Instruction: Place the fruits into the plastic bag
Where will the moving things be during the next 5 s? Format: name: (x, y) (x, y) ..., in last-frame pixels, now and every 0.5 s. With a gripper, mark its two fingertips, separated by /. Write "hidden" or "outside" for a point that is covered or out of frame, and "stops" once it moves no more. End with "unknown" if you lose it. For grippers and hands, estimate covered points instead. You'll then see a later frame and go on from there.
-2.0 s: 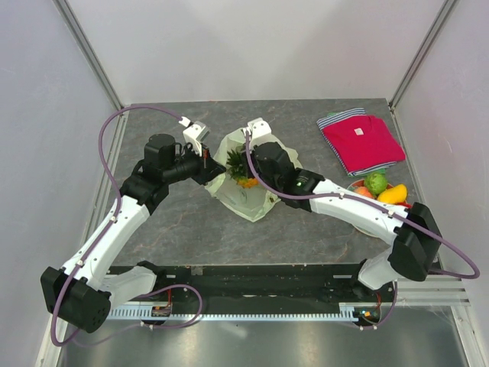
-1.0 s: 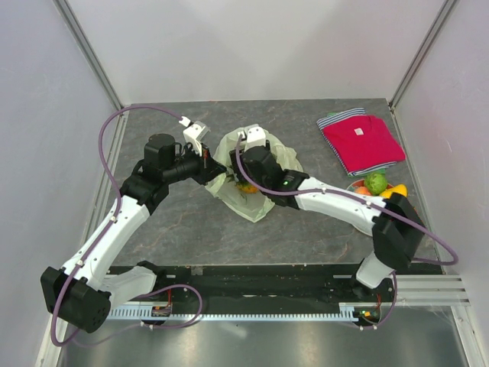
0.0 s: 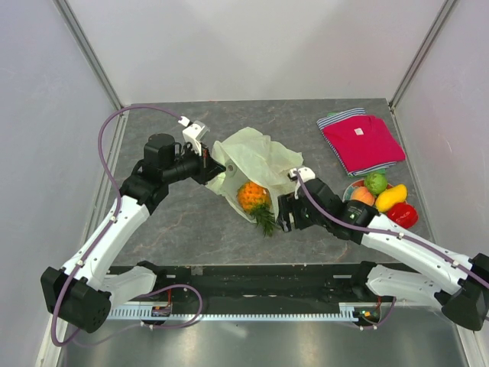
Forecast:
light green plastic bag: (255, 173) (255, 173) (245, 168) (245, 160) (240, 171) (244, 167) (268, 164) (265, 176) stops
toy pineapple: (256, 203) (256, 203) (250, 196) (241, 176) (234, 184) (238, 183) (264, 180) (267, 187) stops
small orange fruit: hidden hidden (267, 177) hidden hidden hidden hidden hidden hidden hidden (291, 200)
robot's left gripper: (225, 167)/(225, 167) (226, 168)/(226, 168) (227, 156)/(227, 156) (210, 107)/(210, 107) (211, 149)/(211, 149) (210, 129)/(210, 129) (218, 129)/(218, 129) (221, 146)/(221, 146) (218, 144)/(218, 144) stops
robot's right gripper: (277, 221)/(296, 214) (281, 230)/(298, 221) (279, 199)/(279, 199) (293, 136)/(293, 136) (298, 161)/(298, 161) (302, 139)/(302, 139) (315, 128)/(315, 128) (307, 147)/(337, 142) (363, 143)/(389, 153) (360, 178)/(383, 190) (356, 188)/(378, 200)

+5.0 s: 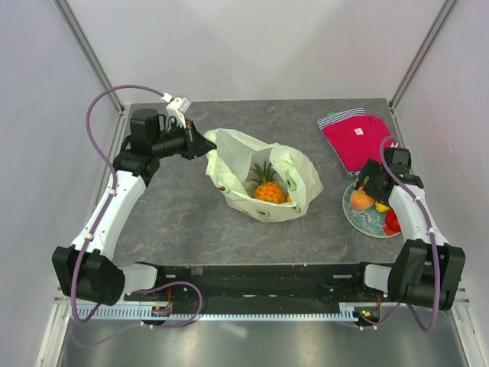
peach: (362, 198) (361, 198) (361, 197) (351, 177) (306, 140) (268, 134) hidden hidden hidden hidden (259, 168)
robot's right gripper: (356, 188)/(378, 200) (353, 193)/(373, 205) (354, 193)/(372, 204) (344, 179)/(362, 187) (305, 137)/(318, 126) (234, 154)/(249, 137) (233, 168)/(253, 154) (258, 185)/(277, 176) (250, 180)/(270, 174) (252, 190)/(276, 181) (248, 169)/(273, 159)

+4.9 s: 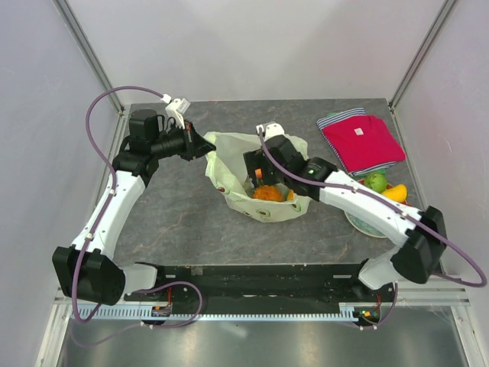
round green fruit: (375, 183) hidden hidden (375, 183) (375, 183) (374, 183) (371, 181) (351, 150) (289, 124) (244, 155) hidden
robot's right gripper: (250, 176)/(275, 168) (257, 158)/(280, 144) (315, 133)/(343, 134) (359, 163)/(384, 175) (366, 177)/(390, 190) (365, 178)/(387, 190) (365, 178)/(380, 186) (355, 147)/(367, 156) (288, 123)/(299, 118) (230, 161)/(245, 149) (245, 170)/(260, 158)

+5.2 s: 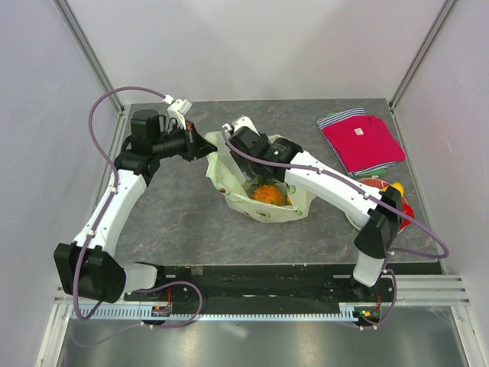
peach: hidden (261, 168) hidden hidden (270, 165) stops
robot's right gripper: (253, 170)/(269, 160) (272, 181)/(288, 175) (266, 187)/(288, 178) (249, 172)/(272, 162) (226, 176)/(239, 160) (263, 133)/(281, 121) (344, 125)/(371, 135) (366, 172)/(388, 188) (370, 185)/(391, 202) (374, 186)/(393, 202) (375, 191)/(390, 203)

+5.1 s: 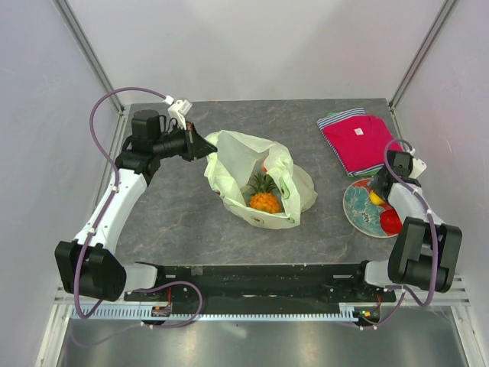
yellow mango: (384, 191) (369, 158) (306, 126) (248, 143) (256, 169) (267, 183) (269, 184) (273, 188) stops
robot's right gripper: (376, 188)/(390, 200) (366, 153)/(378, 166) (292, 121)/(303, 120) (227, 162)/(242, 151) (243, 177)/(259, 165) (263, 191)/(278, 181) (257, 193)/(278, 180) (247, 180)/(267, 167) (226, 175)/(244, 159) (262, 134)/(280, 119) (336, 122)/(360, 127)

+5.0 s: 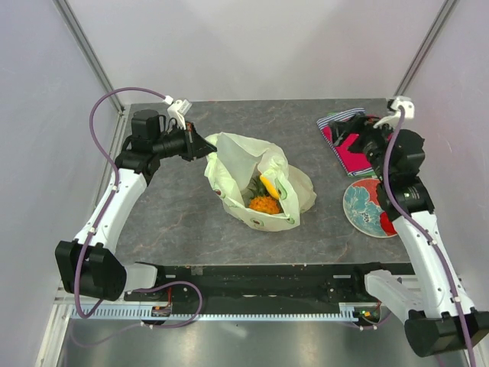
red bell pepper: (396, 221) (396, 221) (396, 221) (396, 221) (395, 222) (390, 219) (384, 205) (354, 166) (288, 147) (237, 165) (252, 182)
robot's right gripper: (331, 122)/(355, 124) (373, 165)/(397, 181) (407, 203)/(426, 224) (400, 208)/(415, 232) (392, 213)/(403, 237) (394, 213)/(403, 233) (386, 194)/(396, 213) (360, 146)/(368, 156) (272, 144)/(279, 133) (217, 167)/(234, 152) (242, 181)/(262, 169)

